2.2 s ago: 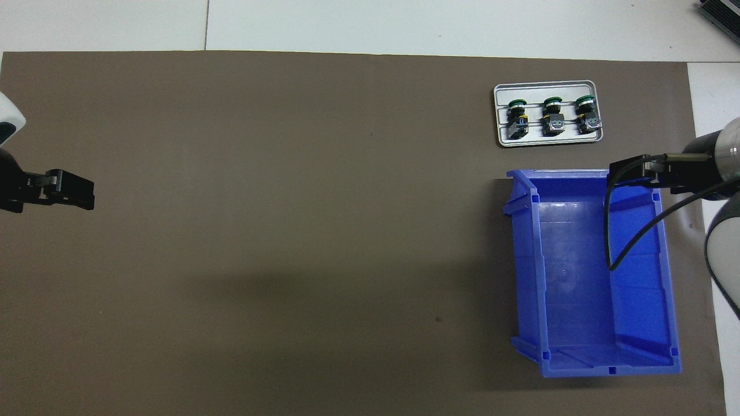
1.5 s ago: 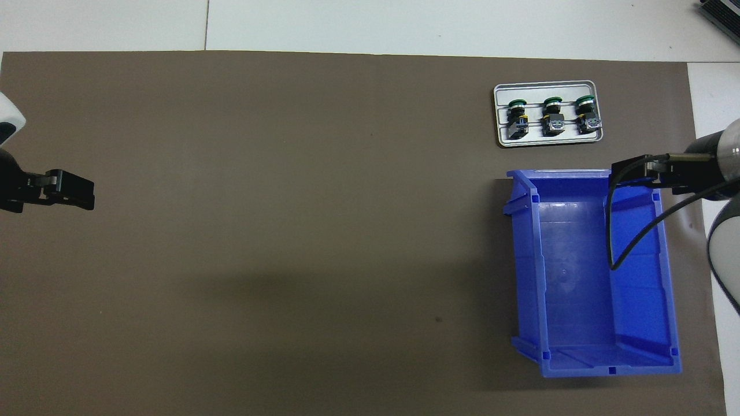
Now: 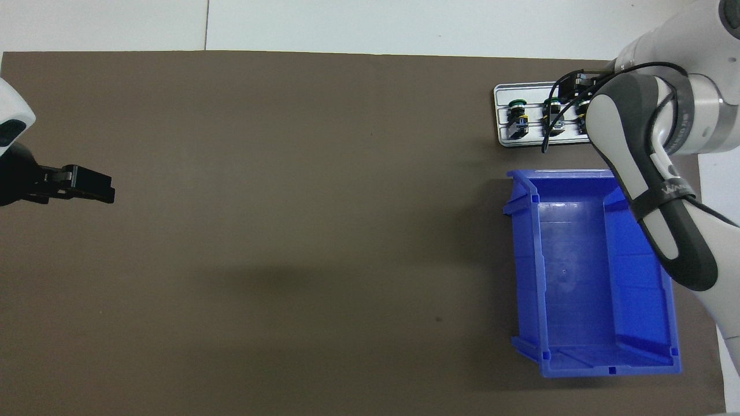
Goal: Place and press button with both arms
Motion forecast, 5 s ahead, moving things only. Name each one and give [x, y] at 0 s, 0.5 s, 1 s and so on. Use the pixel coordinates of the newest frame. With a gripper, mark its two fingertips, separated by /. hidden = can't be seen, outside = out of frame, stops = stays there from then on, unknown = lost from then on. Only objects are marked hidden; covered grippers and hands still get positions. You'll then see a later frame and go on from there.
robot's right gripper: [606, 100]/[564, 98] [587, 103]/[549, 101] [580, 104]/[545, 104] [568, 114]/[538, 114] [569, 103]/[552, 101] [540, 101]/[524, 92] [466, 126]/[453, 111] [394, 171]/[387, 152] [344, 212]/[342, 194] [322, 225]/[322, 207] [323, 236]/[324, 218]

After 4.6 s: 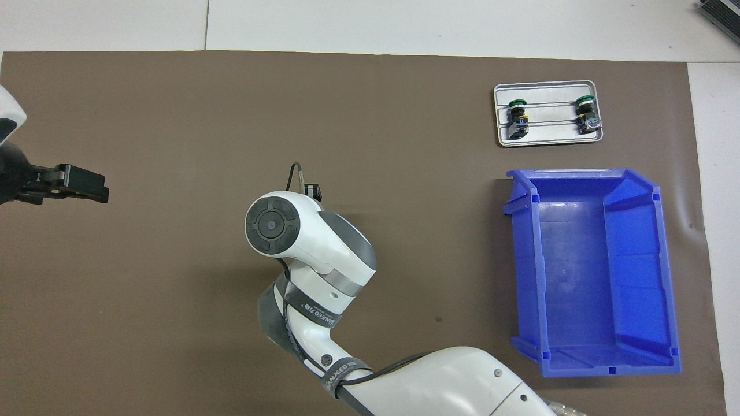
robot's left gripper: [101, 194]/[38, 197] [101, 194]/[38, 197] [101, 194]/[38, 197] [101, 194]/[38, 197] [101, 194]/[38, 197] [113, 195]/[51, 196] [119, 204]/[63, 185] [148, 226]/[122, 177] [220, 252]/[207, 200] [277, 250]/[267, 204] [308, 251]/[297, 208]
robot's right gripper: [320, 228]/[320, 210] [322, 237]/[323, 217] [317, 241]/[320, 201] [366, 207]/[365, 160] [446, 189]/[434, 138] [575, 187]/[540, 142] [674, 178]/[619, 152] [715, 181]/[649, 174] [714, 186]/[648, 183] [708, 194]/[643, 192] [695, 195]/[633, 191]

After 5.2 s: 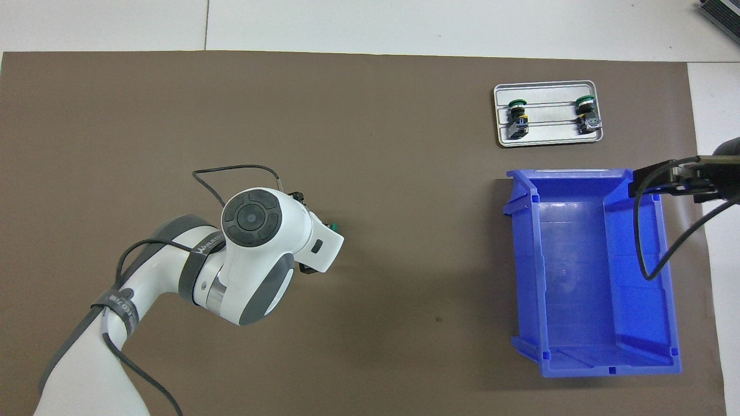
green push button: [318, 231] hidden hidden hidden hidden hidden hidden hidden hidden [240, 191] [218, 196]
robot's left gripper: [317, 253]/[306, 212] [327, 249]/[317, 210] [331, 245]/[321, 207] [332, 244]/[322, 207] [331, 232]/[326, 215] [328, 228]/[324, 214] [325, 224]/[320, 210] [304, 206]/[296, 193] [288, 199]/[280, 187] [245, 188]/[238, 176] [219, 197]/[214, 186]

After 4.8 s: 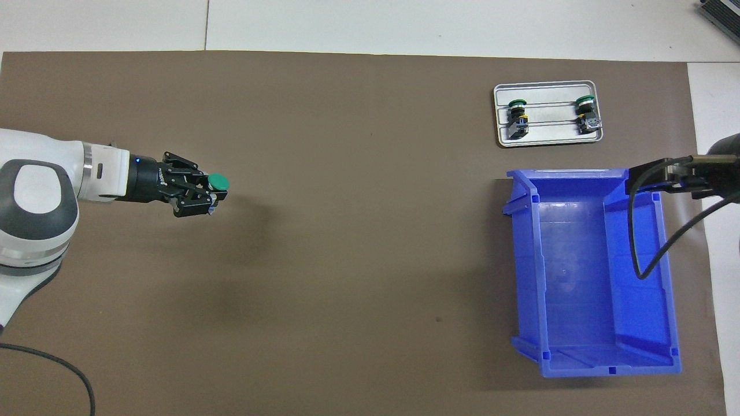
green push button: [215, 191] [222, 205] [229, 219] [238, 221] [244, 223] [249, 225] [254, 225] [256, 225] [256, 209] [260, 181] [272, 189]
robot's left gripper: [226, 192]/[221, 181] [222, 206]/[218, 194] [236, 218]/[231, 206] [249, 218]/[244, 207] [252, 219]/[248, 207] [258, 223]/[253, 211] [262, 223]/[257, 212] [265, 223]/[259, 212] [264, 204]/[257, 194] [269, 173]/[261, 164] [276, 169]/[268, 160]

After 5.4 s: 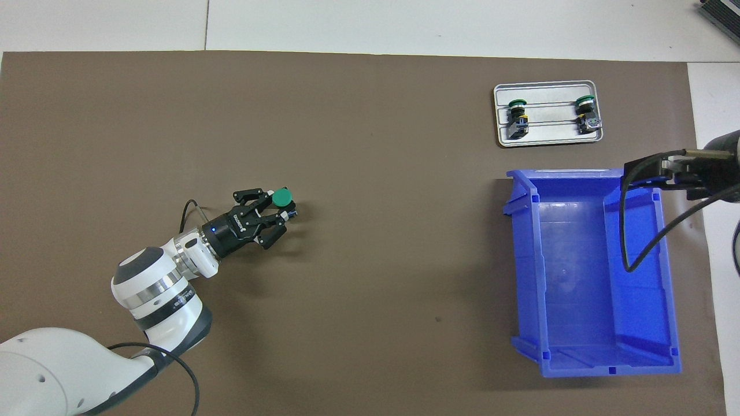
green push button: [284, 202] [289, 238] [290, 252] [291, 254] stops
robot's left gripper: [293, 198]/[286, 187] [298, 238]/[291, 226] [301, 254]/[294, 240] [302, 256]/[295, 243] [303, 256]/[296, 243] [302, 257]/[296, 244] [302, 258]/[296, 245] [306, 266]/[295, 245] [307, 272]/[294, 243] stops

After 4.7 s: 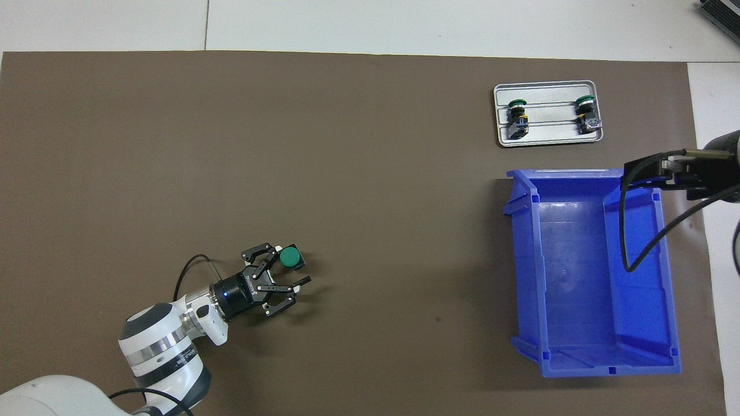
robot's left gripper: [308, 274]/[295, 245] [309, 276]/[295, 246] [310, 279]/[294, 244] [306, 277]/[288, 241] [305, 276]/[287, 240] [298, 259]/[279, 223] [274, 196]/[253, 167] [276, 120]/[249, 107] [254, 65]/[236, 72] [209, 88]/[184, 95] [276, 187]/[241, 177]

